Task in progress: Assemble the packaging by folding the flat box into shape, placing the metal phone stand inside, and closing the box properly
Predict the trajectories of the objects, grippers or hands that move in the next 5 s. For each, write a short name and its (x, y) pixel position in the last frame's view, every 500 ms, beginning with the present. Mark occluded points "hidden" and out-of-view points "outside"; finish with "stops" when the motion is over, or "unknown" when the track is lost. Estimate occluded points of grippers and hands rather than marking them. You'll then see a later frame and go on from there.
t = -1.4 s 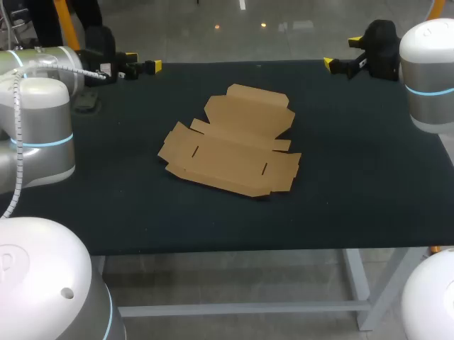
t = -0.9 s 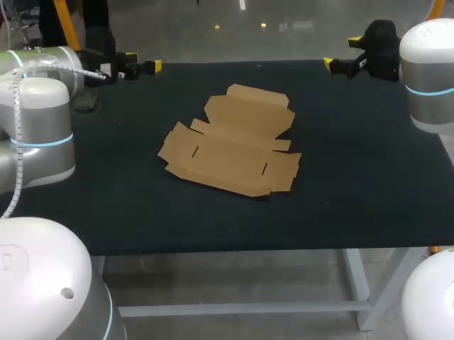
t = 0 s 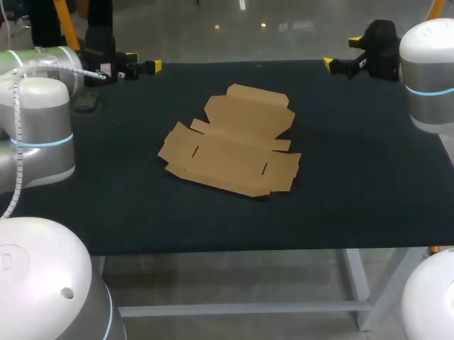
robot's left gripper: (144, 62) (153, 63) (161, 79) (159, 86) (165, 91) (165, 110) (164, 122) (167, 132) (171, 138) (170, 137) (168, 149)
robot's right gripper: (342, 52) (351, 63) (366, 79) (367, 88) (364, 95) (358, 111) (351, 115) (346, 118) (342, 119) (344, 121) (348, 122)

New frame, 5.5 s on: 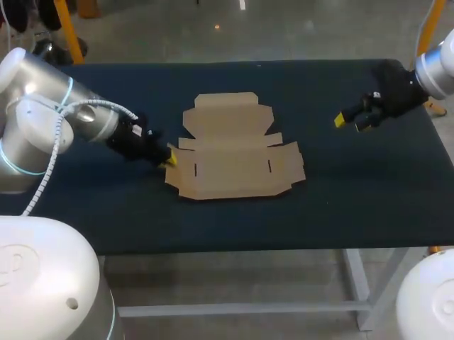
brown cardboard box blank: (233, 149) (233, 149) (233, 149) (236, 157) (238, 161) stops
robot's left gripper: (169, 162) (166, 153) (169, 153) (174, 158) (176, 164) (175, 165) (172, 148) (165, 137) (156, 131) stops
robot's right gripper: (352, 124) (352, 125) (352, 125) (351, 125) (352, 127) (352, 128) (352, 127) (349, 125) (341, 124) (336, 129) (333, 128)

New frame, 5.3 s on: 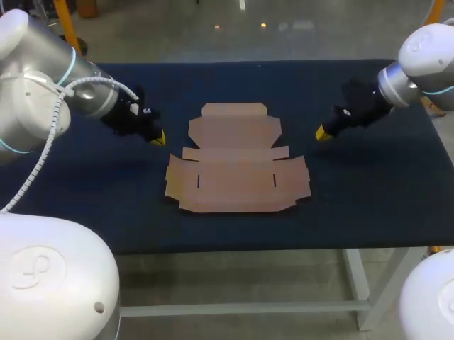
robot's left gripper: (160, 139) (167, 143) (170, 146) (171, 149) (172, 150) (177, 151) (181, 151) (186, 150) (192, 149) (196, 149) (197, 150)
robot's right gripper: (322, 136) (312, 140) (303, 146) (299, 149) (295, 150) (292, 150) (289, 150) (287, 149) (283, 149) (280, 149) (278, 149)

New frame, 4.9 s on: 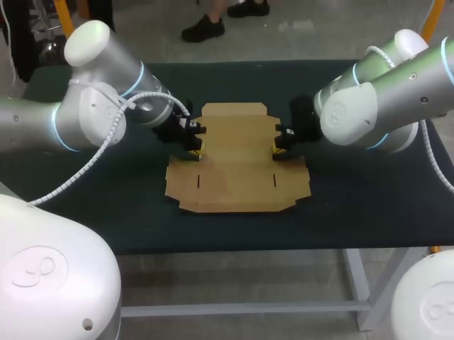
robot's left gripper: (197, 150) (198, 150) (201, 151) (204, 152) (205, 152) (205, 154) (203, 150) (195, 138) (185, 137) (175, 146) (169, 171)
robot's right gripper: (278, 149) (276, 148) (273, 149) (271, 150) (269, 151) (268, 153) (268, 149) (284, 139) (303, 140) (322, 145) (334, 160)

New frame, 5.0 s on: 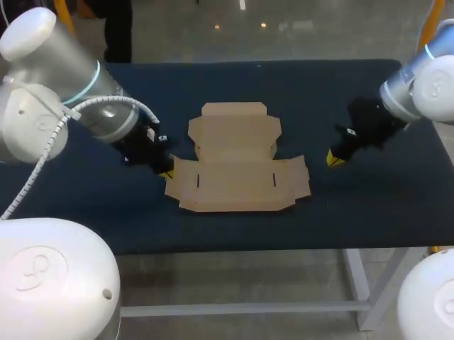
robot's left gripper: (169, 171) (162, 194) (160, 205) (165, 208) (168, 209) (167, 208) (170, 206) (173, 205) (173, 205) (176, 202) (183, 200)
robot's right gripper: (334, 160) (334, 180) (330, 190) (322, 196) (311, 200) (307, 202) (305, 203) (301, 203) (298, 201) (294, 198) (291, 197)

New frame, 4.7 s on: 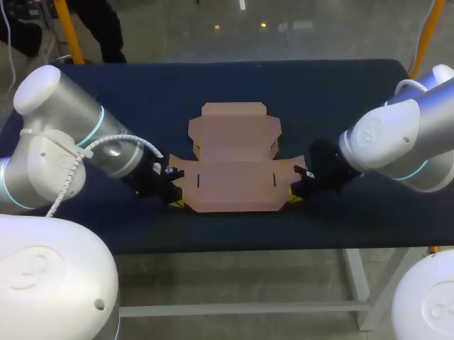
robot's left gripper: (179, 201) (185, 198) (192, 199) (198, 201) (203, 203) (205, 206) (205, 208) (208, 202) (202, 180) (192, 160) (181, 140)
robot's right gripper: (293, 198) (290, 197) (284, 198) (281, 199) (277, 200) (273, 204) (271, 209) (275, 203) (295, 181) (313, 157) (328, 138)

